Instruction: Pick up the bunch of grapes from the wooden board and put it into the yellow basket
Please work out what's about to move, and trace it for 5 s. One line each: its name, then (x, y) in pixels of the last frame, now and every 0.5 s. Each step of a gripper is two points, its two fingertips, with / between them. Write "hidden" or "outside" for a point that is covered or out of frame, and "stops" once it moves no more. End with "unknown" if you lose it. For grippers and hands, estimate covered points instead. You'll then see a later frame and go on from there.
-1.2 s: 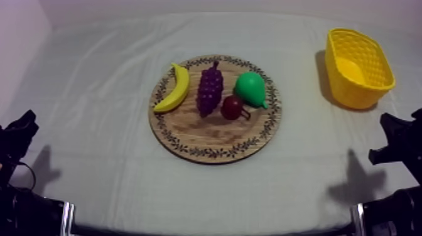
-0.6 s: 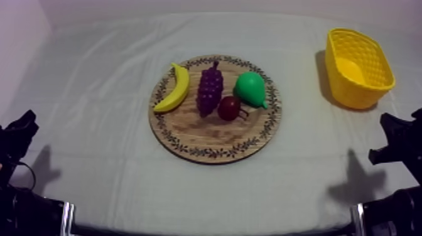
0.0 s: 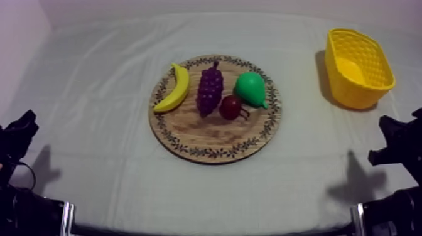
purple bunch of grapes: (210, 90) (210, 90) (210, 90) (210, 90) (210, 90) (210, 90) (210, 90) (210, 90) (210, 90) (213, 86) (240, 54)
robot's right gripper: (390, 125)/(391, 125) (392, 101)/(392, 101) (380, 24)/(380, 24) outside outside (238, 11)/(266, 9) (214, 36)/(259, 29) (201, 69)/(242, 58) (198, 88)/(236, 77) (208, 87)/(231, 80) (226, 56)/(251, 49)

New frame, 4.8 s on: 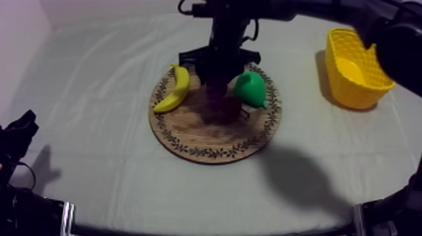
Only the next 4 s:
purple bunch of grapes: (217, 80) (278, 23) (343, 17) (348, 60) (354, 73) (358, 78) stops
robot's right gripper: (212, 79)/(235, 70) (274, 12)/(300, 11) (346, 11)/(369, 16) (343, 34)/(379, 43) (348, 33)/(386, 41) (370, 47)/(388, 49) (407, 85)/(408, 85) (384, 123)/(385, 123) (383, 124)/(384, 124)

